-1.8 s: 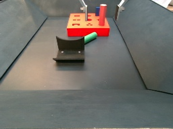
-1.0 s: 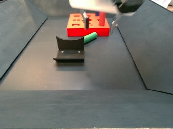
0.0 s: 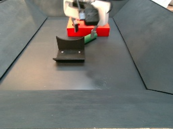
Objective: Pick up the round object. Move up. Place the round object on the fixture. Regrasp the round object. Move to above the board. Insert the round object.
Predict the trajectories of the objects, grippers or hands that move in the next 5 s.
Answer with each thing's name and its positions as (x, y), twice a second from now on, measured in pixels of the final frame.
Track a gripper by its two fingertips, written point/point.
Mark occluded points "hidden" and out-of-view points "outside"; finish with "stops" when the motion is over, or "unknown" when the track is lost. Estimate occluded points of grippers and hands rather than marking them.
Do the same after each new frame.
green cylinder: (88, 39) (88, 39) (89, 39) (90, 40) (91, 35) (91, 27) (91, 19) (91, 10) (85, 7) (79, 7) (73, 9)
gripper: (77, 32)/(91, 37) (82, 38)/(94, 43) (86, 40)/(92, 43) (86, 40)/(92, 42) (86, 40)/(92, 43) (86, 32)/(92, 35) (86, 22)/(92, 24) (86, 9)/(93, 11) (80, 8)/(88, 10) (73, 9)/(82, 10) (68, 12)/(78, 13)

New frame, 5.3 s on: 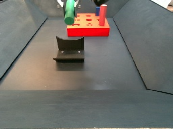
green cylinder: (70, 12) (70, 19) (70, 31) hidden hidden (70, 46) stops
gripper: (65, 15)/(75, 15) (63, 17)/(74, 16) (65, 33)/(75, 33) (66, 47)/(75, 46) (61, 51)/(77, 51) (57, 41)/(78, 41) (54, 28)/(77, 27) (55, 8)/(78, 7) (56, 5)/(79, 3) stops

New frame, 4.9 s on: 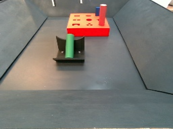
green cylinder: (70, 46) (70, 46) (70, 46) (70, 46) (70, 46) (70, 46) (70, 45) (70, 43) (67, 31) (62, 16) (58, 2)
gripper: (56, 6)/(79, 4) (56, 5)/(80, 3) (56, 3)/(81, 2) (58, 11)/(82, 9) (61, 28)/(82, 26) (62, 41)/(82, 39) (62, 44)/(81, 42) (67, 43)/(75, 42) (62, 29)/(72, 28) (57, 13)/(68, 12) outside

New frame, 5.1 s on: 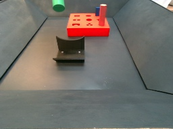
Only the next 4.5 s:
green cylinder: (58, 0) hidden hidden hidden hidden (94, 0) (90, 3) (88, 9) (89, 10) (89, 15)
gripper: outside outside outside outside outside outside outside (85, 6)/(91, 6) (85, 7)/(92, 8) (85, 12)/(91, 13)

